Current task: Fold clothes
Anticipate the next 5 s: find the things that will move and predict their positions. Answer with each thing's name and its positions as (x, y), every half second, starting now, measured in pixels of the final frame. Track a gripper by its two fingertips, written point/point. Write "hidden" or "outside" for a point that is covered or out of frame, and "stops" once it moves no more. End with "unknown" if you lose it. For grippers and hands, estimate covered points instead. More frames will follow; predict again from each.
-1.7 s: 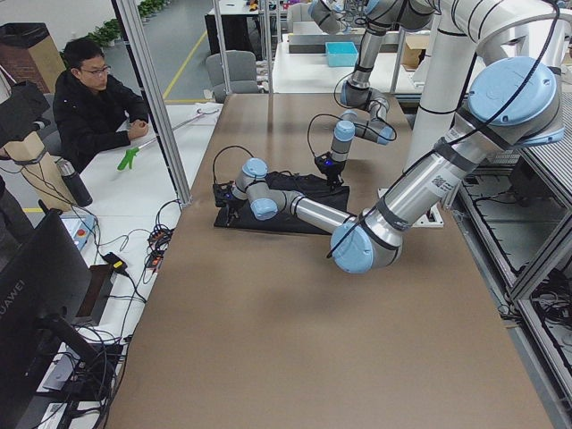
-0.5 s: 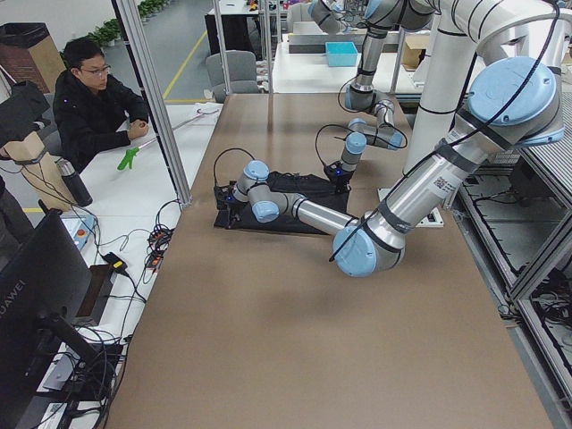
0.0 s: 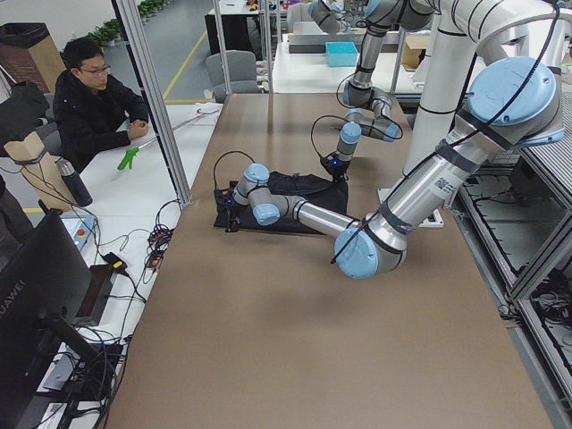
black T-shirt: (284, 204) (289, 202) (294, 200) (299, 198) stops
right gripper: (334, 182)/(342, 181) (336, 180)/(343, 179) (337, 178)/(343, 177) (339, 176)/(344, 174) (321, 175)/(327, 174) (303, 175)/(309, 173) (293, 174)/(298, 172) (305, 174)/(309, 172) (320, 174)/(324, 174) (335, 175)/(340, 176) (346, 175)/(351, 177)

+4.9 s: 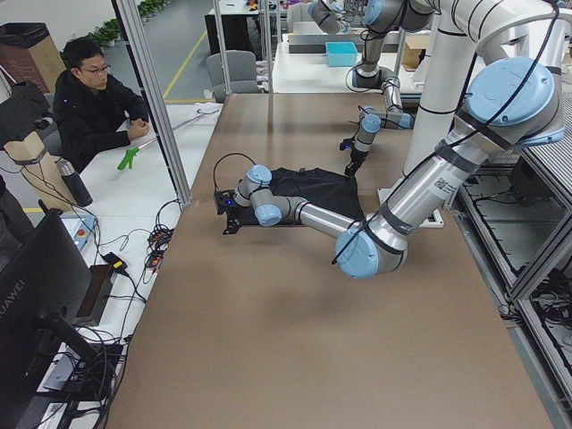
left gripper: (223, 234)/(234, 232) (223, 234)/(234, 232) (223, 233)/(234, 232) (223, 233)/(234, 232) (223, 233)/(235, 232) (224, 231)/(236, 231) (273, 230)/(284, 228) (321, 228)/(331, 225) (362, 226)/(371, 223) (364, 227)/(374, 226) (366, 226)/(374, 227)

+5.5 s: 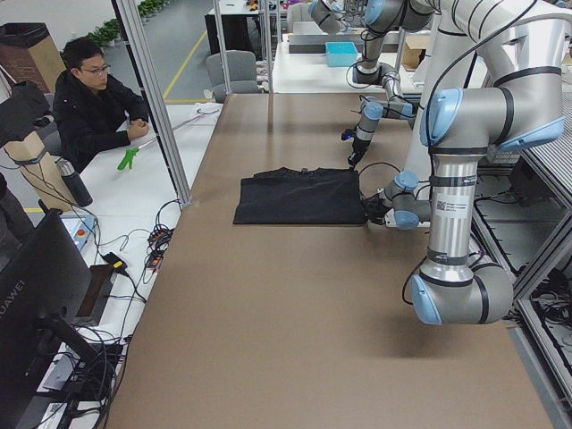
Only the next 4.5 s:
black T-shirt: (299, 198) (296, 197) (292, 196) (289, 195) (278, 195) (273, 196) stops
left gripper: (366, 221)/(371, 223) (353, 210)/(358, 212) (339, 200)/(345, 202) (326, 189)/(332, 192) (281, 194)/(289, 196) (245, 205)/(254, 205) (226, 219)/(235, 218) (215, 246)/(224, 246) (194, 306)/(201, 308) (178, 352)/(182, 356)
right gripper: (349, 168)/(353, 170) (338, 161)/(341, 162) (326, 153)/(330, 155) (314, 145)/(318, 147) (280, 155)/(285, 157) (251, 161)/(257, 161) (238, 161)/(244, 158) (241, 149)/(245, 150) (247, 125)/(252, 124) (251, 105)/(257, 104)

